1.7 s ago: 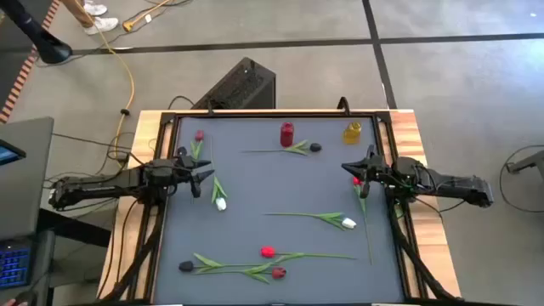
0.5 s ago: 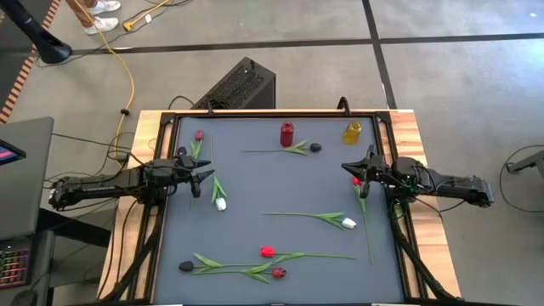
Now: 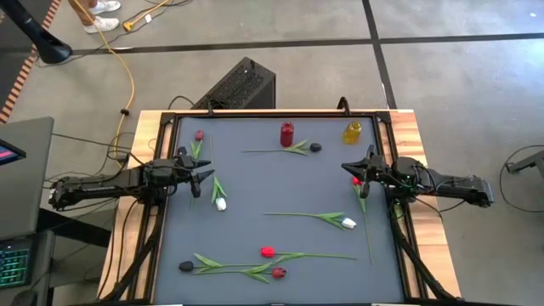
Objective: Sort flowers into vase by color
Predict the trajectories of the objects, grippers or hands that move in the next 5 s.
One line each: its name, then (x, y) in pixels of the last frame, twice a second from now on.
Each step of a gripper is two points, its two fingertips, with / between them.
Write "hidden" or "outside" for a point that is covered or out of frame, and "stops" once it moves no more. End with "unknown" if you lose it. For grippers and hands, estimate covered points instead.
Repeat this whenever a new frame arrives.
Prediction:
bright red tulip: (363, 212) (363, 212) (363, 212) (363, 212) (363, 212) (363, 212) (363, 212) (363, 211) (353, 202) (343, 171) (349, 135)
robot's left gripper: (211, 164)/(214, 171) (211, 164)/(214, 171) (212, 162)/(215, 168) (216, 156)/(218, 162) (227, 152)/(230, 161) stops
robot's right gripper: (342, 166)/(342, 165) (342, 166)/(342, 165) (342, 165)/(343, 164) (344, 160)/(344, 159) (353, 166)/(354, 166) (353, 196)/(358, 193) (359, 205)/(370, 200) (356, 208)/(366, 204) (353, 196)/(353, 196) (335, 171)/(335, 170) (366, 113)/(367, 113)

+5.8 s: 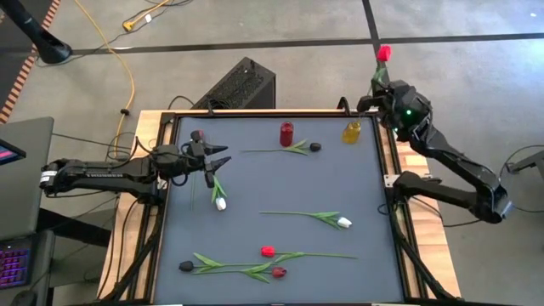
bright red tulip: (375, 83) (372, 85) (367, 91) (362, 96) (359, 100) stops
robot's right gripper: (373, 80)/(374, 80) (370, 78)/(371, 78) (367, 86)/(368, 86) (363, 97)/(367, 96) (366, 116)/(375, 113) (359, 141)/(368, 138) (336, 169)/(341, 163) (315, 212)/(314, 200) (310, 244)/(308, 232) (308, 260)/(306, 249) (307, 259)/(306, 251)

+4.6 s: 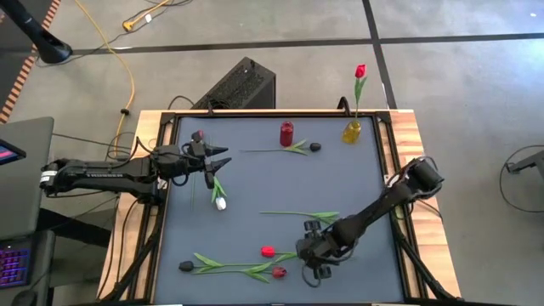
bright red tulip: (301, 255) (301, 257) (299, 228) (324, 160) (354, 103) (361, 92) (360, 90) (358, 90) (357, 93) (358, 96) (353, 103)
robot's right gripper: (306, 260)/(304, 249) (308, 257)/(308, 252) (302, 233)/(302, 233) (314, 155)/(315, 155) (358, 102)/(359, 102) (362, 92)/(362, 92) (359, 91)/(359, 91) (355, 92)/(355, 92) (353, 95)/(356, 94) (358, 97)/(361, 96) (359, 105)/(371, 102)

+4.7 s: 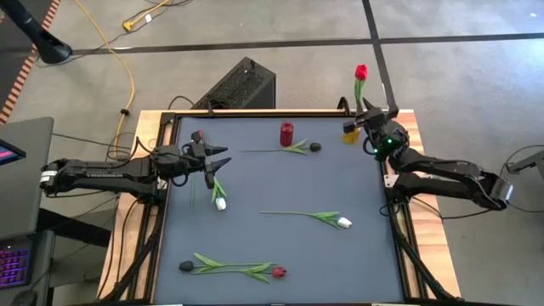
bright red tulip: (358, 99) (349, 106) stops
robot's left gripper: (228, 149)/(231, 158) (228, 149)/(231, 158) (228, 149)/(231, 158) (228, 149)/(231, 157) (238, 166)/(238, 175) (235, 189)/(237, 197) (240, 208)/(243, 217) (265, 204)/(267, 213) (296, 205)/(296, 213) (289, 209)/(289, 217) (287, 214)/(287, 214)
robot's right gripper: (358, 101)/(363, 99) (359, 108)/(372, 105) (340, 118)/(350, 112) (308, 158)/(312, 151) (302, 217)/(304, 207) (294, 235)/(293, 224) (293, 232)/(291, 221) (308, 226)/(306, 215) (325, 213)/(324, 202) (325, 208)/(324, 197) (326, 209)/(325, 198)

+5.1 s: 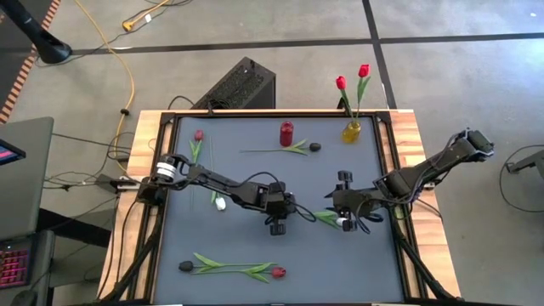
white tulip: (313, 216) (308, 188) (300, 146) (301, 163) (310, 166) (313, 163) (314, 162) (316, 155) (336, 131) (358, 104) (364, 96)
robot's left gripper: (287, 213)/(287, 213) (280, 182)/(280, 182) (275, 162)/(275, 162) (283, 176)/(283, 176) (291, 179)/(291, 179) (292, 176)/(292, 176) (292, 175)/(292, 175) (290, 171)/(290, 175) (271, 169)/(273, 175) stops
robot's right gripper: (326, 209)/(325, 198) (336, 201)/(336, 191) (332, 203)/(333, 192) (309, 183)/(309, 171) (303, 177)/(301, 165) (300, 175)/(297, 164) (299, 170)/(298, 167) (302, 167)/(302, 167) (332, 128)/(333, 127) (362, 104)/(363, 104) (368, 99)/(368, 99)

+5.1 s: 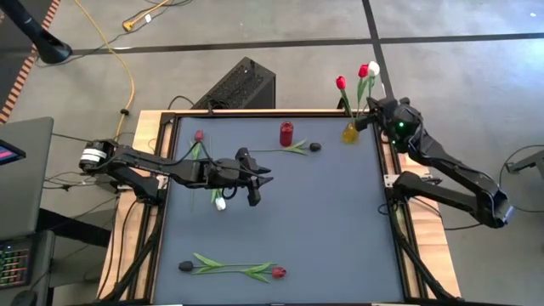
white tulip: (365, 95) (361, 94) (357, 96) (353, 99) stops
robot's left gripper: (271, 172)/(272, 178) (271, 172)/(272, 178) (271, 174)/(273, 180) (271, 174)/(273, 180) (270, 177)/(272, 183) (234, 176)/(237, 179) (208, 163)/(213, 166) (209, 166)/(214, 168) (209, 171)/(214, 173) (214, 172)/(214, 172) (234, 160)/(234, 160)
robot's right gripper: (368, 98)/(368, 98) (365, 99)/(365, 99) (361, 106)/(363, 105) (357, 114)/(367, 111) (357, 126)/(368, 120) (348, 147)/(355, 137) (331, 172)/(333, 159) (324, 183)/(324, 169) stops

